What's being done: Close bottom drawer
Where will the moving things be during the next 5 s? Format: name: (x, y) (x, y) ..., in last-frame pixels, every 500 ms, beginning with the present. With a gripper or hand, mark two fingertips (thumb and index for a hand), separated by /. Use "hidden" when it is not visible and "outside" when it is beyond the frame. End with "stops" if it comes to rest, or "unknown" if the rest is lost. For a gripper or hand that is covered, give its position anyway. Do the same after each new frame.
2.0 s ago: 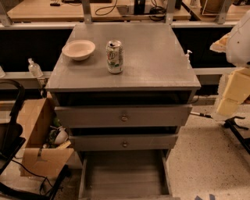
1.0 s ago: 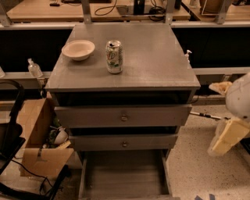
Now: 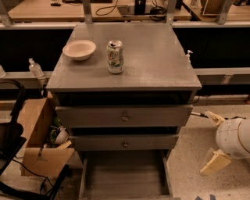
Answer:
white robot gripper with yellow fingers: (205, 112)/(200, 173) (203, 117)/(196, 177) (192, 135)/(183, 181) (181, 158)/(173, 184) (169, 181)/(170, 186) (167, 191)/(167, 194) (165, 194)/(166, 197) outside outside outside outside

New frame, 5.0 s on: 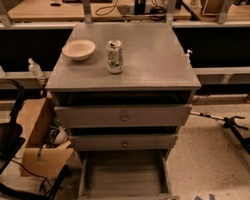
gray wooden drawer with round knob: (125, 177) (125, 175) (125, 172) (125, 169) (124, 165) (124, 161) (124, 158) (124, 154) (124, 152) (124, 150) (124, 148)
white robot gripper with yellow fingers: outside outside outside (150, 194)/(150, 197) (147, 189)/(147, 192) (143, 184)/(143, 187) (137, 180)/(137, 182) (135, 174)/(135, 176) (134, 173)/(134, 175) (133, 170)/(134, 172) (133, 168)/(133, 170)
human hand holding a black controller: outside outside outside outside (0, 191)/(7, 186) (0, 187)/(9, 181) (0, 182)/(11, 177) (2, 180)/(17, 173) (5, 184)/(22, 177) (9, 181)/(26, 175) (11, 178)/(28, 173)

